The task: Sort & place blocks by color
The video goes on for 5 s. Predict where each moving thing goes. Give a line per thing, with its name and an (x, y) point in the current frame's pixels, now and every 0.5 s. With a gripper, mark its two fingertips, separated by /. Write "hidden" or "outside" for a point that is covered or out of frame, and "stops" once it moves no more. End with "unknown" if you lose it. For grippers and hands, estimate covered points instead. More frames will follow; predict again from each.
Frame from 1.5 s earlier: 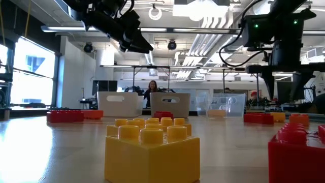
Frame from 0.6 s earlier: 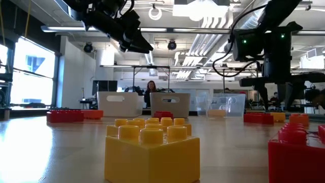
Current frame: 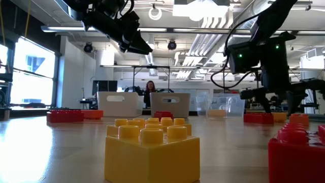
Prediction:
yellow block: (276, 117) (270, 110) (263, 103) (242, 91) (226, 90) (222, 97) (224, 108) (228, 112) stops
robot's left gripper: (149, 53)/(152, 51) (149, 53)/(152, 51) (147, 57)/(150, 54) (146, 57)/(150, 54) (145, 60)/(148, 57) (139, 67)/(143, 64) (128, 77)/(132, 74) (113, 85)/(117, 82) (90, 89)/(95, 87) (71, 99)/(76, 97) (67, 104)/(72, 104)
robot's right gripper: (272, 121)/(289, 119) (278, 121)/(288, 120) (266, 113)/(276, 112) (236, 89)/(242, 88) (216, 85)/(222, 85) (219, 98)/(225, 99) (216, 98)/(227, 98) (210, 87)/(221, 89) (209, 85)/(219, 86) stops

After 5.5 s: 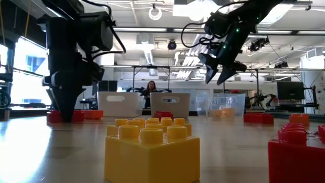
long red block: (65, 116) (69, 115) (106, 88) (143, 62) (149, 42) (158, 50) (165, 77) (164, 88) hidden hidden hidden
robot's left gripper: (64, 119)/(68, 123) (70, 118)/(71, 120) (125, 81)/(128, 80) (144, 63)/(147, 62) (151, 42)/(153, 41) (158, 45)/(161, 44) (166, 80)/(168, 80) (163, 91)/(166, 90) (164, 88)/(169, 86) (171, 82)/(176, 79) (175, 80)/(181, 77)
robot's right gripper: (206, 83)/(216, 85) (204, 82)/(214, 83) (200, 79)/(209, 81) (193, 76)/(201, 80) (194, 74)/(201, 78) (198, 57)/(205, 63) (203, 61)/(211, 66) (212, 65)/(221, 70) (234, 64)/(244, 72) (274, 61)/(287, 71) outside

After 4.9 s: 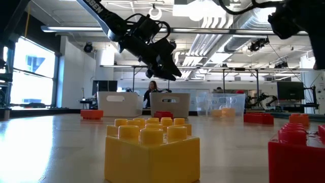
orange block: hidden hidden hidden hidden hidden (241, 81) (216, 69) (202, 59) (198, 54) (193, 55) (184, 66)
robot's left gripper: (175, 79)/(180, 76) (176, 80)/(182, 76) (177, 79)/(182, 76) (177, 80)/(182, 77) (174, 71)/(179, 68) (176, 70)/(179, 69) (183, 67)/(182, 61) (192, 58)/(190, 51) (194, 56)/(193, 47) (195, 54)/(194, 48) (194, 54)/(193, 50)
robot's right gripper: outside outside outside outside (318, 113)/outside (239, 88)/(244, 90) (215, 75)/(217, 77) (203, 67)/(204, 70) (195, 57)/(196, 61) stops

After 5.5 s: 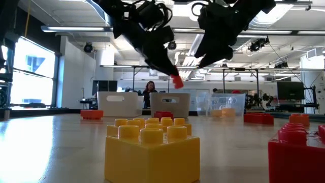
orange block: (176, 78) (149, 75) (132, 81) (130, 90) hidden hidden hidden hidden hidden hidden hidden
red block: (258, 118) (258, 118) (258, 118) (258, 118) (258, 118) (258, 118) (257, 118) (250, 118) (224, 103) (194, 85) (170, 73)
robot's left gripper: (176, 77)/(176, 76) (145, 68)/(146, 68) (132, 78)/(135, 78) (128, 88)/(131, 89) (126, 89)/(129, 90) (125, 89)/(130, 90) (126, 85)/(130, 86) (118, 73)/(122, 74) (114, 69)/(117, 69) (118, 67)/(120, 67) (119, 66)/(120, 67)
robot's right gripper: (195, 59)/(199, 67) (209, 73)/(216, 78) (236, 86)/(247, 88) (240, 87)/(253, 89) (248, 101)/(261, 100) (251, 114)/(264, 111) (254, 125)/(266, 121) (252, 123)/(258, 122) (205, 103)/(210, 106) (169, 76)/(172, 81) (169, 72)/(172, 76)

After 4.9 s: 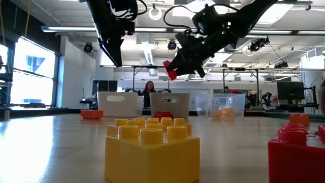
red block: (170, 70) (171, 86) (172, 102) hidden hidden hidden hidden hidden hidden hidden hidden
long yellow block: (149, 133) (149, 133) (149, 133) (149, 133) (149, 133) (149, 133) (149, 133) (149, 133) (149, 133) (149, 133) (145, 123)
robot's right gripper: (167, 71)/(170, 75) (173, 81)/(177, 84) (173, 81)/(179, 85) (164, 56)/(168, 65) (161, 40)/(162, 53) (166, 24)/(161, 37) outside/(165, 17) outside/(152, 13) (159, 57)/(139, 68) (177, 114)/(149, 116) (179, 135)/(151, 133)

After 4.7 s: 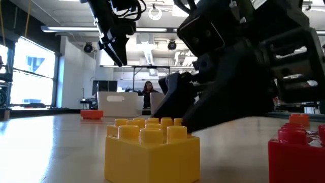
long yellow block: (149, 133) (142, 116) (136, 100) (136, 85) (162, 77) (189, 68) (206, 72) (217, 84) (221, 94) (221, 103) (220, 112)
robot's left gripper: (121, 66)/(125, 65) (121, 66)/(125, 65) (121, 66)/(125, 65) (123, 65)/(126, 64) (123, 64)/(126, 64) (123, 64)/(126, 64) (123, 64)/(126, 64) (124, 64)/(125, 64) (124, 64)/(125, 64) (123, 65)/(122, 65) (113, 68)/(106, 67)
robot's right gripper: (180, 131)/(151, 129) (179, 140)/(159, 139) (164, 130)/(153, 132) (146, 83)/(144, 86) (165, 45)/(168, 47) (194, 54)/(198, 53) (212, 78)/(216, 77) (220, 86)/(225, 86) (222, 89)/(228, 89) (218, 88)/(228, 87) (207, 76)/(215, 76)

